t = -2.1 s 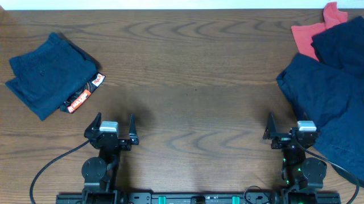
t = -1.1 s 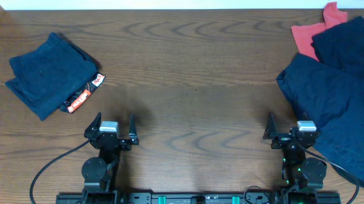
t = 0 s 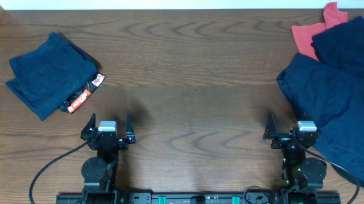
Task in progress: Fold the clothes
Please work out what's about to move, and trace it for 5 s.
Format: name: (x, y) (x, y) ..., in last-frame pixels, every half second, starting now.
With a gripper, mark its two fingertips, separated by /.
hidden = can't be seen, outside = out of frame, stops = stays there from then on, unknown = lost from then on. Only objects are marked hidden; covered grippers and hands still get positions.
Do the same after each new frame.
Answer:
navy blue shorts: (337, 94) (337, 94) (337, 94) (337, 94) (337, 94) (311, 87) (295, 82) (295, 82) (295, 82) (289, 79) (276, 73)
red garment: (320, 35) (320, 35) (320, 35) (320, 35) (320, 35) (311, 36) (304, 40) stops
black garment: (344, 139) (344, 139) hidden hidden hidden hidden (311, 116) (311, 116) (311, 116) (310, 115) (309, 113)
robot's left gripper: (96, 115)/(127, 115) (97, 116)/(128, 115) (98, 107)/(128, 104) (113, 103)/(140, 102) (113, 103)/(141, 102) (113, 100)/(140, 99) (115, 95)/(142, 95) (120, 102)/(145, 99) stops
robot's right gripper: (270, 113)/(302, 113) (270, 114)/(301, 115) (268, 104)/(298, 106) (276, 99)/(300, 99) (292, 104)/(292, 104) (234, 45)/(241, 42) (266, 83)/(293, 85) (240, 110)/(262, 104) (234, 121)/(253, 114) (253, 114)/(253, 114) (209, 88)/(209, 88)

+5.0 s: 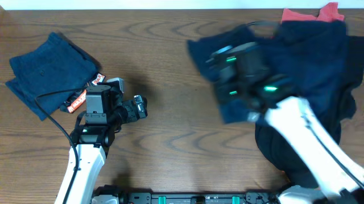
navy blue shorts: (276, 73) (262, 77) (248, 82) (234, 87) (186, 70) (186, 70) (186, 70) (180, 81) (174, 91) (172, 95) (172, 95)
red garment: (304, 40) (304, 40) (304, 40) (304, 40) (304, 40) (304, 40) (307, 54) (308, 57) (310, 60) (331, 64) (347, 70)
black garment: (309, 113) (309, 113) (309, 113) (309, 113) (309, 113) (309, 113) (326, 113) (330, 118) (334, 122) (337, 133) (340, 140)
robot's left gripper: (121, 104)/(146, 100) (122, 104)/(147, 99) (166, 113)/(186, 106) (185, 111)/(185, 111) (126, 74)/(140, 58) (185, 92)/(207, 91) (197, 110)/(219, 110) (180, 137)/(203, 131) (144, 133)/(164, 119) (140, 129)/(159, 115) (140, 129)/(159, 115)
robot's right gripper: (209, 88)/(209, 88) (186, 101)/(210, 89) (259, 90)/(291, 93) (271, 93)/(303, 98) (296, 93)/(297, 94) (280, 99)/(280, 99) (327, 122)/(327, 122) (314, 76)/(315, 76) (299, 65)/(299, 65) (341, 77)/(342, 77) (341, 71)/(348, 75)

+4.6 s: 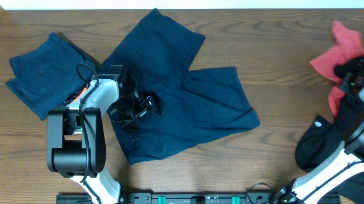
navy blue shorts: (172, 95) (172, 95) (175, 96) (181, 99) (187, 101) stops
red garment: (340, 65) (349, 71) (353, 76) (351, 79) (349, 82) stops
black garment: (338, 137) (341, 141) stops
robot's left gripper: (140, 129)/(159, 115) (140, 129)/(159, 115) (136, 133)/(157, 120) (135, 134)/(156, 121) (143, 132)/(166, 124) (137, 119)/(161, 113) (122, 131)/(148, 120) (123, 163)/(144, 145) (126, 162)/(145, 144) (126, 161)/(143, 145) (127, 155)/(145, 141)
robot's right gripper: (357, 86)/(359, 87) (311, 59)/(322, 63) (231, 74)/(243, 70) (231, 80)/(231, 80) (264, 84)/(264, 84) (281, 80)/(290, 82) (273, 86)/(302, 95) (249, 129)/(273, 146) (228, 155)/(243, 174) (231, 165)/(241, 183) (231, 162)/(237, 174)

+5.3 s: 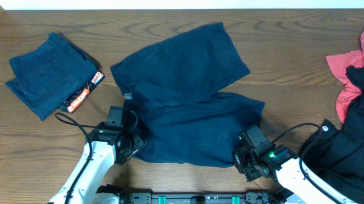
navy blue shorts: (189, 100) (188, 99) (183, 92) (181, 81) (180, 74) (174, 70) (168, 66) (173, 75) (187, 94) (193, 103) (193, 103)
robot's left gripper: (128, 153)/(142, 142) (136, 155)/(136, 155) (141, 156)/(142, 156) (132, 103)/(132, 103) (115, 64)/(115, 64) (101, 60)/(111, 51) (107, 83)/(125, 69) (112, 102)/(132, 89) (129, 127)/(153, 118) (113, 96)/(136, 84) (114, 91)/(137, 80)
robot's right gripper: (236, 164)/(237, 165) (243, 162)/(243, 162) (259, 127)/(259, 127) (250, 59)/(250, 59) (222, 31)/(222, 31) (202, 27)/(224, 27) (205, 63)/(226, 61) (222, 86)/(237, 83) (256, 107)/(267, 107) (241, 61)/(265, 63) (234, 62)/(254, 64)

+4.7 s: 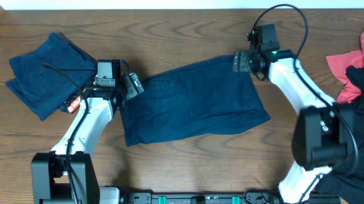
navy blue shorts: (193, 103) (193, 103) (193, 103) (193, 104) (192, 105) (191, 107) (194, 106) (190, 107) (181, 111) (180, 111) (183, 110)
robot's left gripper: (114, 94)/(137, 83) (118, 91)/(140, 81) (127, 86)/(138, 81) (132, 90)/(133, 90) (131, 94)/(132, 94) (131, 100)/(132, 100) (131, 102)/(132, 102) (128, 116)/(128, 115) (121, 123)/(122, 122) (117, 122)/(120, 120) (116, 117)/(120, 114)
robot's right gripper: (235, 61)/(257, 63) (236, 61)/(254, 63) (239, 61)/(252, 62) (244, 62)/(244, 62) (233, 55)/(243, 55) (227, 61)/(237, 61) (237, 58)/(237, 58) (228, 37)/(228, 37) (216, 49)/(233, 48) (238, 80)/(242, 80) (245, 87)/(249, 87)

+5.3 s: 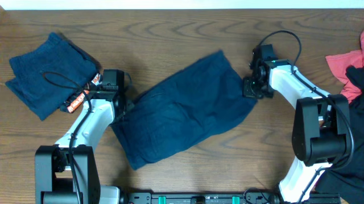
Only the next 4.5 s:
navy blue shorts: (185, 110) (213, 112) (214, 112) (214, 112) (210, 110) (196, 102) (182, 98) (178, 101) (182, 102) (193, 104)
robot's left gripper: (117, 111)/(121, 108) (115, 106)/(126, 99) (135, 124)/(154, 113) (148, 132)/(161, 124) (149, 126)/(150, 125) (141, 97)/(141, 97) (138, 79)/(139, 79) (138, 81)/(138, 80) (142, 80)/(143, 80) (180, 76)/(181, 76)
robot's right gripper: (252, 97)/(252, 97) (282, 110)/(283, 110) (279, 96)/(292, 102) (277, 100)/(288, 104) (262, 99)/(262, 99) (213, 103)/(213, 103) (162, 120)/(162, 120) (196, 96)/(196, 96) (228, 105)/(228, 105) (228, 106)/(228, 106)

